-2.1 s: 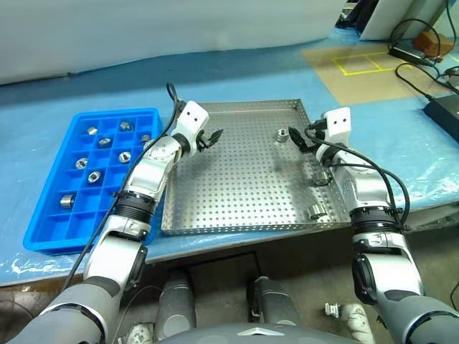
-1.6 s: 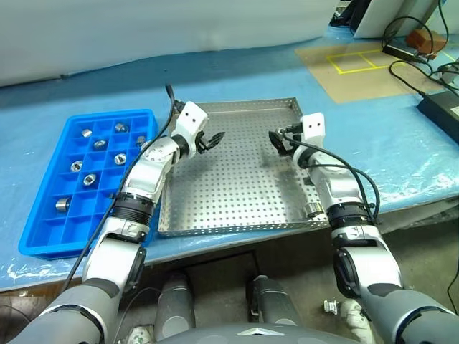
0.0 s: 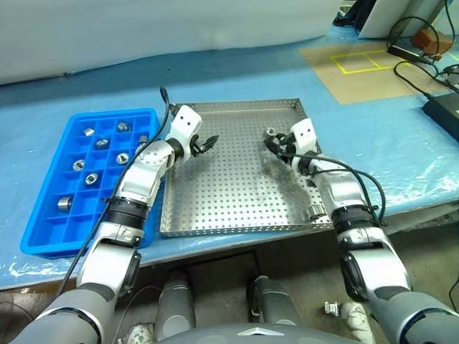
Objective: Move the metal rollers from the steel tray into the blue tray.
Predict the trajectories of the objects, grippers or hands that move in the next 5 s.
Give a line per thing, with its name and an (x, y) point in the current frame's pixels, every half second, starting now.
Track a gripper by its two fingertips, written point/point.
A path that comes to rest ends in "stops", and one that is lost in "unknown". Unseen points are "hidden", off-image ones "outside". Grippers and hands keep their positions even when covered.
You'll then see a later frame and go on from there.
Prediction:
metal roller: (270, 133) (235, 163) (229, 177) (233, 180) (228, 178) (229, 178) (226, 175) (203, 164) (149, 163) (132, 181) (114, 198)
metal roller: hidden (189, 113) (188, 113) (191, 113) (189, 115) (187, 115) (185, 115) (186, 115) (198, 113) (207, 112) (215, 111)
perforated steel tray: (246, 168) (245, 167) (244, 167) (247, 167) (245, 167) (243, 167) (241, 168) (243, 167) (254, 168) (261, 169) (268, 170)
left gripper: (201, 127)/(219, 135) (212, 154)/(221, 173) (219, 163)/(227, 181) (219, 161)/(227, 181) (240, 164)/(248, 183) (235, 171)/(244, 194) (230, 168)/(237, 183) (207, 157)/(216, 170) (149, 154)/(164, 166) (130, 163)/(148, 177) (110, 172)/(132, 188)
right gripper: (278, 134)/(265, 140) (242, 162)/(232, 171) (236, 173)/(226, 186) (251, 173)/(241, 192) (264, 173)/(254, 192) (270, 176)/(260, 195) (269, 174)/(258, 193) (249, 161)/(239, 181) (204, 144)/(197, 168) (201, 149)/(196, 173) (199, 154)/(195, 178)

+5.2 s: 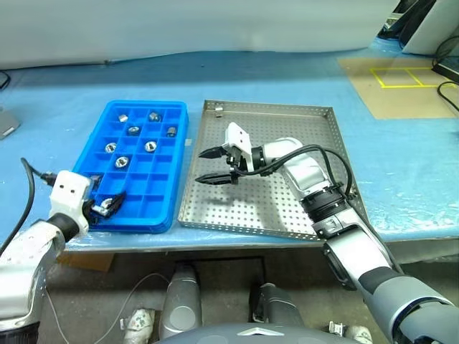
metal roller: (107, 205) (104, 209) hidden (66, 246) (54, 263) (48, 275) (47, 282) (47, 284) (47, 285) (59, 267) hidden
metal roller: hidden hidden hidden (299, 169) (284, 165) (279, 162) (278, 161) (278, 160) (278, 159) (236, 138) (169, 157)
metal roller: hidden hidden (312, 208) (298, 200) (285, 194) (281, 193) (280, 192) (280, 191) (280, 191) (290, 196) hidden
metal roller: (219, 111) (209, 112) (188, 115) (168, 120) (151, 125) (142, 127) (139, 129) (137, 129) (137, 129) (153, 124) (199, 116)
perforated steel tray: (271, 170) (263, 169) (245, 168) (226, 168) (212, 169) (206, 171) (204, 171) (203, 171) (203, 171) (217, 170) (258, 170)
left gripper: (103, 176)/(125, 193) (163, 151)/(181, 169) (244, 156)/(255, 178) (284, 155)/(294, 177) (286, 157)/(295, 176) (281, 155)/(286, 169) (280, 155)/(285, 167) (280, 153)/(286, 166) (279, 152)/(289, 163) (231, 134)/(242, 142) (163, 155)/(176, 159)
right gripper: (198, 156)/(194, 180) (239, 144)/(229, 166) (294, 154)/(278, 172) (326, 169)/(304, 183) (343, 178)/(318, 189) (347, 181)/(321, 192) (346, 182)/(320, 193) (342, 183)/(316, 194) (338, 180)/(313, 192) (283, 145)/(264, 161) (235, 140)/(224, 159)

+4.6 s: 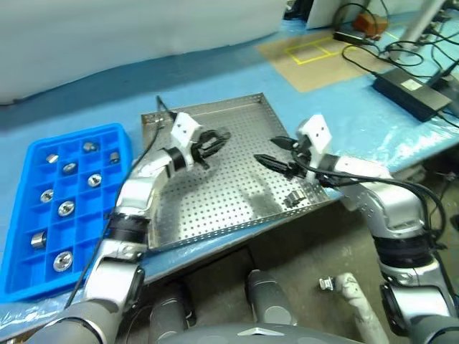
metal roller: (63, 261) hidden hidden hidden hidden hidden (90, 224) stops
metal roller: (222, 135) (156, 162) (139, 173) (141, 180) hidden hidden (120, 201) stops
metal roller: (295, 198) hidden hidden hidden hidden (328, 214) (330, 208) (332, 205) (335, 206) stops
metal roller: (159, 123) (209, 115) (227, 111) (223, 111) (217, 111) (209, 113) (198, 114) stops
perforated steel tray: (222, 169) (266, 171) (281, 170) (276, 169) (270, 169) (263, 168) (253, 167) stops
left gripper: (217, 131)/(228, 139) (149, 161)/(164, 164) (131, 172)/(147, 175) (142, 162)/(159, 170) (164, 159)/(181, 172) (199, 158)/(213, 176) (220, 161)/(232, 180) (227, 168)/(239, 187) (228, 171)/(240, 190) stops
right gripper: (270, 139)/(253, 156) (226, 140)/(216, 160) (212, 143)/(204, 163) (218, 143)/(209, 164) (242, 150)/(233, 171) (274, 163)/(265, 184) (316, 181)/(306, 202) (333, 189)/(323, 210) (328, 190)/(320, 214) (326, 193)/(325, 206) (323, 181)/(324, 188)

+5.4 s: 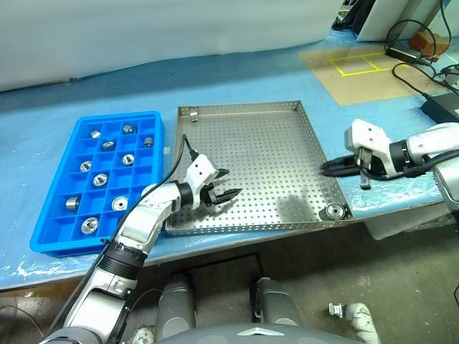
metal roller: (90, 226) (88, 226) (89, 226) (88, 226) (87, 227) (87, 227) hidden (119, 199) (120, 197) (119, 196) (107, 203)
metal roller: (120, 204) (119, 204) (119, 204) (118, 204) (117, 205) (118, 204) (130, 195) (149, 184) (150, 182) (149, 181) (137, 186)
metal roller: (335, 211) (332, 208) (331, 204) (326, 196) (318, 188) (289, 173) (221, 156) (172, 156) (173, 159) (175, 160) (165, 162)
metal roller: (194, 115) (192, 116) (193, 115) (192, 115) (191, 115) (192, 115) (207, 112) (230, 109) (231, 109) (230, 108) (216, 109)
perforated steel tray: (250, 168) (248, 168) (248, 168) (247, 167) (247, 167) (247, 167) (261, 167) (283, 168) (284, 168) (282, 167) (270, 166)
left gripper: (229, 171)/(242, 189) (230, 170)/(243, 188) (230, 172)/(242, 190) (228, 171)/(241, 189) (226, 169)/(240, 187) (206, 158)/(222, 175) (139, 149)/(161, 162) (81, 157)/(110, 169) (97, 153)/(124, 165) (118, 145)/(143, 157) (145, 138)/(166, 151)
right gripper: (321, 167)/(321, 173) (320, 187)/(328, 206) (324, 193)/(333, 211) (318, 188)/(327, 206) (309, 181)/(316, 198) (279, 166)/(284, 183) (213, 149)/(216, 167) (165, 147)/(170, 165) (166, 150)/(170, 169) (174, 136)/(174, 153) (205, 147)/(205, 164)

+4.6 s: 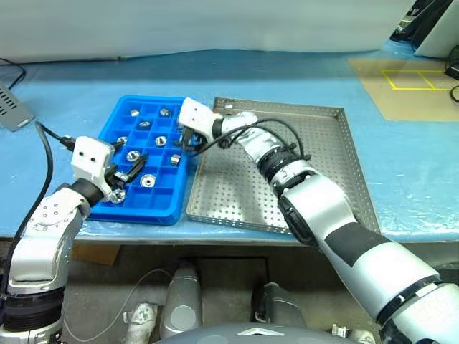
metal roller: (118, 196) (105, 205) hidden hidden hidden hidden hidden hidden hidden hidden hidden
metal roller: (148, 181) (134, 187) hidden hidden hidden hidden hidden hidden (125, 193) (124, 195) hidden
metal roller: (175, 160) (162, 163) (162, 162) (162, 162) (163, 163) (162, 163) (158, 164) (154, 165) (152, 166) hidden hidden
metal roller: (229, 108) (213, 109) (211, 110) (211, 111) (212, 112) (210, 114) (206, 113) (202, 112) (202, 110) (202, 109) (195, 114)
perforated steel tray: (280, 167) (267, 166) (265, 166) (264, 167) (266, 169) (265, 171) (258, 166) (251, 162) (250, 161) (251, 161) (251, 166)
left gripper: (124, 142)/(148, 155) (151, 138)/(170, 150) (157, 141)/(176, 153) (161, 143)/(179, 156) (161, 143)/(179, 156) (161, 143)/(179, 156) (160, 144)/(179, 157) (160, 144)/(179, 157) (161, 144)/(179, 157) (163, 144)/(182, 157) (166, 145)/(184, 158)
right gripper: (178, 129)/(176, 144) (212, 152)/(212, 169) (213, 183)/(214, 192) (222, 207)/(223, 212) (241, 219)/(242, 223) (250, 225)/(252, 229) (239, 216)/(240, 220) (228, 207)/(229, 211) (216, 203)/(216, 207) (200, 204)/(201, 208) (206, 218)/(207, 222)

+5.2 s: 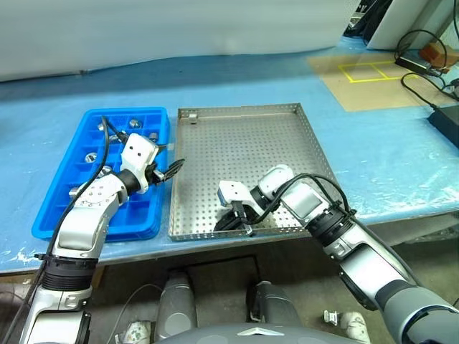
metal roller: hidden hidden hidden (93, 213) (97, 210) (101, 208) (99, 209) (95, 212) (95, 213) (93, 215) (91, 217)
metal roller: (192, 118) (185, 133) (186, 133) (186, 133) (190, 132) (194, 130) (191, 130) (189, 131) hidden hidden hidden
perforated steel tray: (251, 171) (254, 184) (255, 183) (255, 183) (259, 183) (263, 183) (260, 182) (257, 182) (256, 181) stops
left gripper: (167, 146)/(184, 159) (169, 150)/(186, 162) (169, 144)/(186, 157) (110, 113)/(133, 125) (118, 120)/(141, 132) (126, 127)/(149, 138) (169, 123)/(186, 127) (187, 124)/(203, 126) (183, 130)/(202, 134) (181, 133)/(199, 141) (181, 133)/(199, 140)
right gripper: (214, 227)/(215, 231) (214, 253)/(216, 258) (202, 192)/(203, 196) (195, 128)/(198, 136) (191, 131)/(190, 150) (188, 135)/(183, 165) (217, 152)/(211, 179) (237, 161)/(228, 186) (251, 168)/(240, 191) (260, 172)/(245, 194) (265, 173)/(250, 194)

